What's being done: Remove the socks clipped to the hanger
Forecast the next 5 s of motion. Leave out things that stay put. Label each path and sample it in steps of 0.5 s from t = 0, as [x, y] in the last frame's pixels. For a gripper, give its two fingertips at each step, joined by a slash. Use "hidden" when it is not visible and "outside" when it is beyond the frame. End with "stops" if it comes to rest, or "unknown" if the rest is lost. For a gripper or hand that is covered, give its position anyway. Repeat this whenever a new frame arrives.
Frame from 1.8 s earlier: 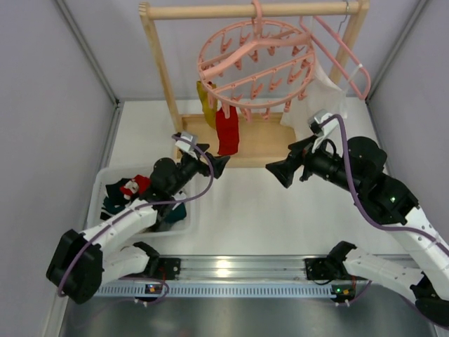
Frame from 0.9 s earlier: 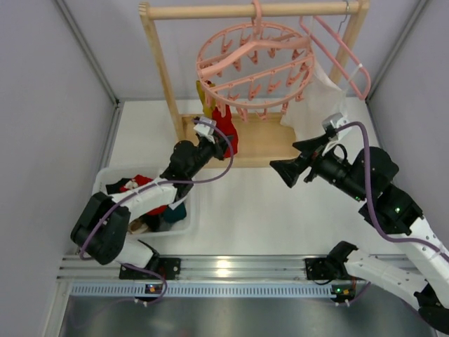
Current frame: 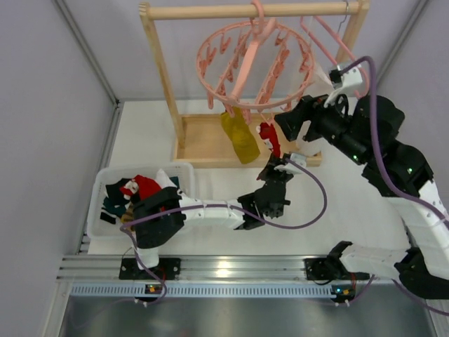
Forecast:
red sock: [271, 144] [271, 148] [271, 151] [272, 153] [250, 169] [205, 186] hidden [175, 204] [175, 204] [175, 204] [168, 200]
yellow sock: [240, 136] [230, 133] [228, 133] [230, 136] [225, 134] [226, 135] [222, 132] [217, 130] [214, 127] [211, 126] [212, 121]
robot's left gripper: [273, 154]/[274, 154] [273, 154]/[273, 154] [274, 155]/[274, 155] [274, 155]/[274, 155] [264, 162]/[264, 162] [218, 169]/[219, 169] [172, 171]/[172, 171] [155, 181]/[165, 178] [155, 179]/[181, 171] [195, 156]/[218, 161] [196, 130]/[213, 136]
robot's right gripper: [277, 115]/[299, 109] [264, 121]/[285, 114] [258, 121]/[277, 114] [260, 119]/[276, 112] [263, 115]/[269, 113] [248, 126]/[275, 115] [268, 138]/[299, 127] [270, 143]/[301, 132] [268, 146]/[298, 135] [268, 155]/[297, 143] [267, 165]/[293, 150]

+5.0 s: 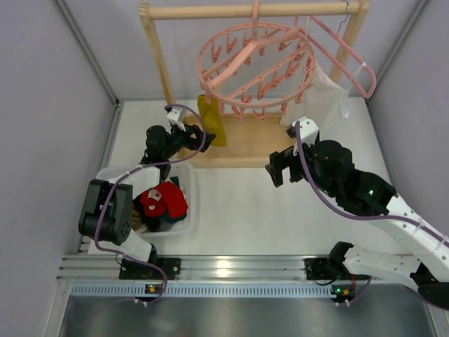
yellow sock: [212, 121] [205, 118] [171, 107] [156, 112] [186, 125] [210, 131] [235, 133] [261, 138] hidden hidden hidden
round pink clip hanger: [256, 67] [257, 66] [250, 69] [227, 69] stops
robot's left gripper: [198, 128]/[215, 135] [213, 120]/[213, 120] [168, 104]/[168, 104] [146, 117]/[146, 117] [191, 122]/[191, 122] [219, 140]/[219, 140] [244, 145]/[244, 145] [269, 149]/[269, 149] [274, 146]/[274, 146] stops
robot's right gripper: [267, 166]/[293, 150] [264, 168]/[289, 151] [266, 167]/[291, 150] [266, 162]/[291, 145] [264, 152]/[290, 138] [254, 138]/[281, 125] [249, 112]/[278, 102] [240, 117]/[269, 106] [246, 115]/[270, 105] [249, 115]/[269, 105] [256, 108]/[267, 103]

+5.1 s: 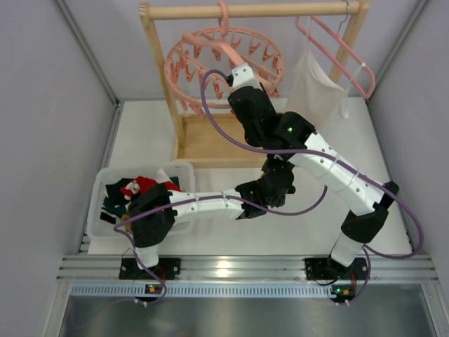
yellow sock: hidden hidden hidden hidden [183, 206] [168, 204] [163, 203] [161, 201] [158, 196] stops
robot's left gripper: [277, 148]/[277, 148] [270, 159]/[270, 159] [250, 165]/[250, 165] [216, 175]/[216, 175] [172, 170]/[172, 170] [160, 179]/[160, 179] [160, 198]/[162, 196] [148, 185]/[170, 172] [135, 165]/[163, 161] [118, 176]/[149, 177] [111, 184]/[142, 184]
robot's right gripper: [258, 107]/[265, 104] [255, 107]/[263, 104] [244, 119]/[270, 107] [268, 137]/[301, 127] [272, 163]/[302, 155] [266, 168]/[295, 159] [266, 176]/[293, 166] [272, 176]/[299, 168] [296, 170]/[325, 168] [322, 171]/[355, 168] [335, 173]/[370, 171]

